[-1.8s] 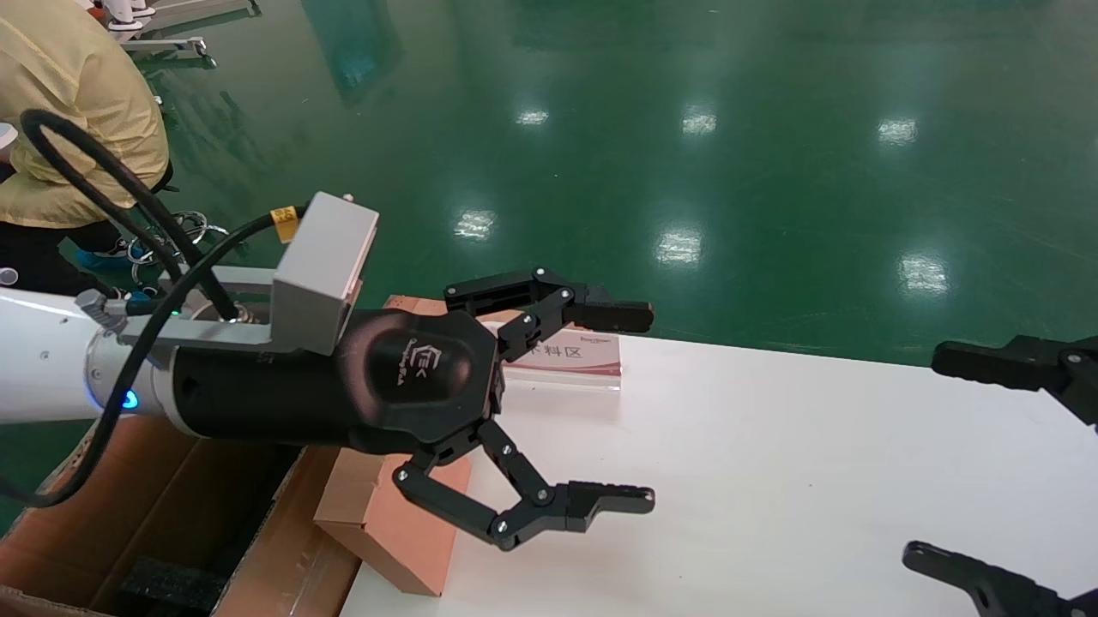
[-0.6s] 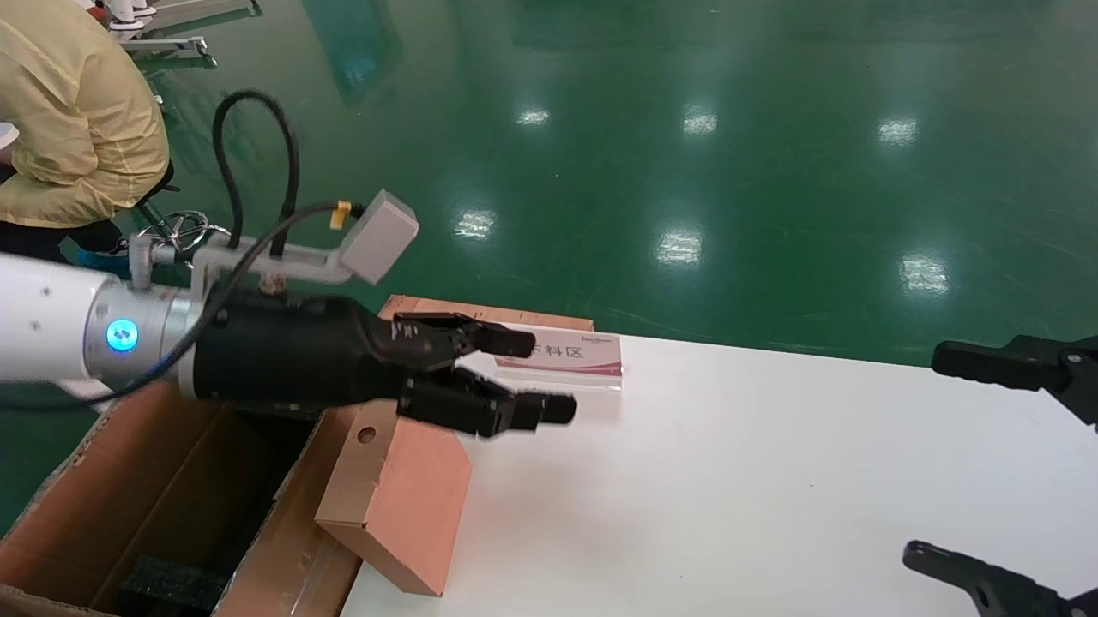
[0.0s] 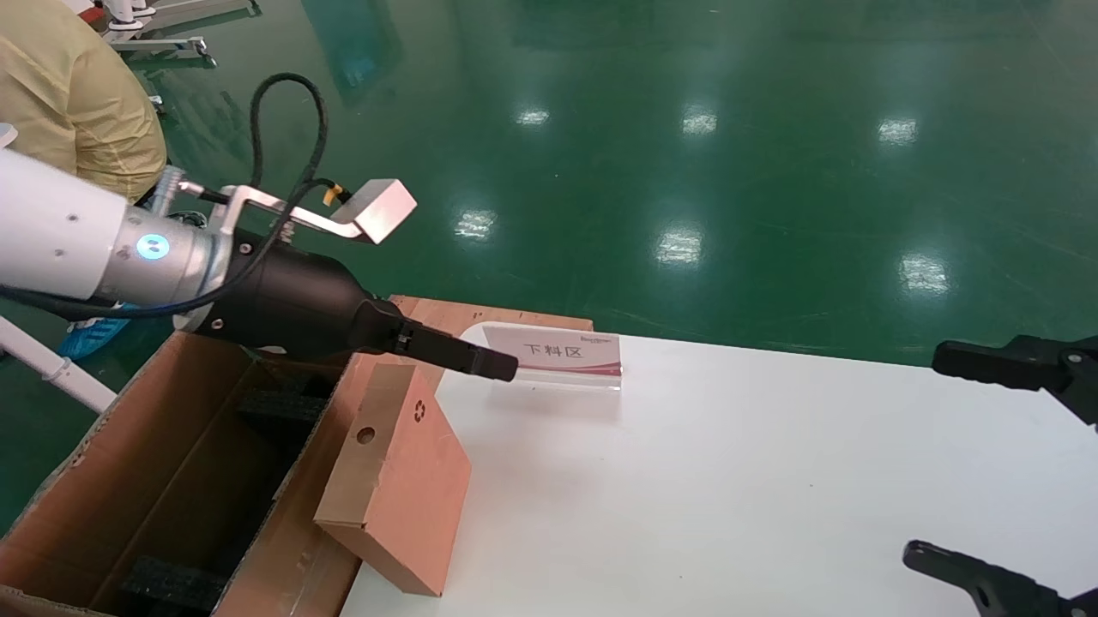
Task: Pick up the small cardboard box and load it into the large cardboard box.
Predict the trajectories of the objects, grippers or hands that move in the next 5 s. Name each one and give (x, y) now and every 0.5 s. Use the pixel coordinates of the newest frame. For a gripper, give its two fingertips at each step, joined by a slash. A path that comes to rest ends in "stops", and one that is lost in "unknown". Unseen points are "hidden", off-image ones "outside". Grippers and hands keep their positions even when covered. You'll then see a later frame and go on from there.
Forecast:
small cardboard box: (396, 480) (396, 480) (396, 480) (396, 480) (394, 480) (394, 480) (396, 480) (393, 480) (388, 482) (303, 286) (218, 168)
robot's left gripper: (520, 373)/(473, 342) (499, 384)/(442, 358) (470, 426)/(406, 402) (421, 456)/(354, 432) (410, 458)/(345, 436) (421, 452)/(360, 429) (420, 452)/(359, 430) (415, 452)/(364, 434) (400, 439)/(373, 429) (349, 252)/(338, 246) (255, 157)/(247, 151)

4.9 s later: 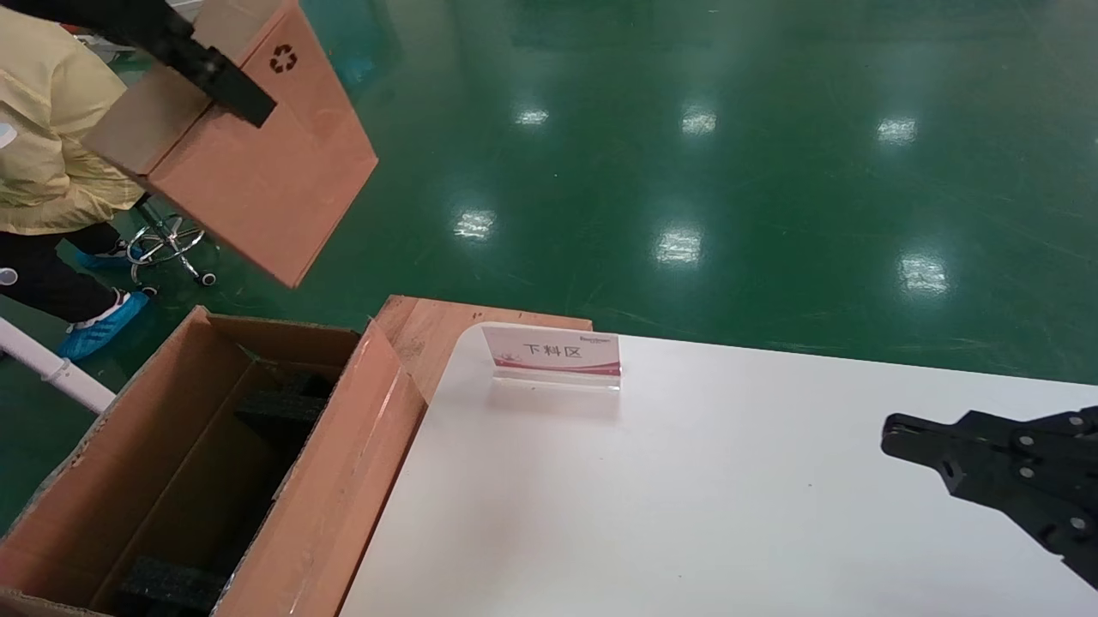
small cardboard box: (235, 130) (151, 317) (121, 387) (114, 422) (120, 456) (118, 490) (101, 493) (82, 481) (79, 462) (89, 447) (102, 451)
robot's left gripper: (273, 141)/(264, 134) (181, 283)/(172, 278) (133, 354)/(123, 350) (125, 387)/(117, 384) (130, 424)/(123, 421) (135, 457)/(129, 453) (114, 461)/(107, 457) (94, 447)/(88, 443) (92, 431)/(87, 427) (102, 415)/(97, 411) (107, 424)/(101, 420)

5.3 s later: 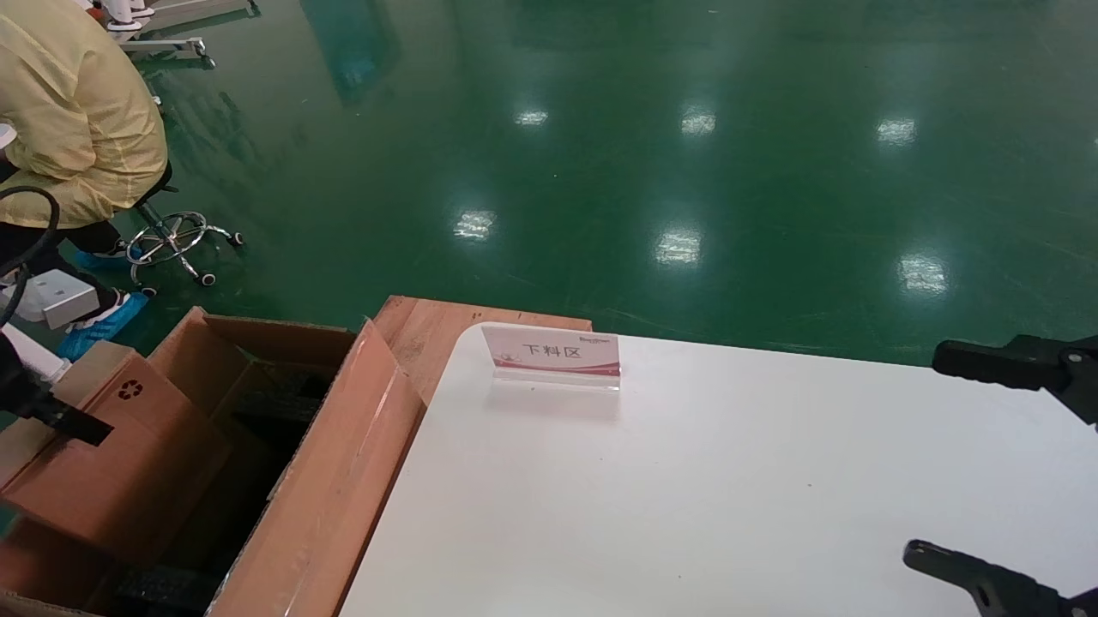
small cardboard box: (106, 456) (115, 447) (132, 449) (144, 454) (153, 462) (168, 471) (211, 489) (245, 504) stops
robot's left gripper: (113, 427)/(108, 423) (121, 403)/(116, 399) (132, 401)/(127, 397) (138, 422)/(133, 419) (140, 426)/(132, 420) (148, 428)/(124, 410) (194, 377)/(157, 343) (253, 289)/(216, 241) (361, 300)/(333, 249) (507, 358)/(488, 298) (615, 412)/(603, 328)

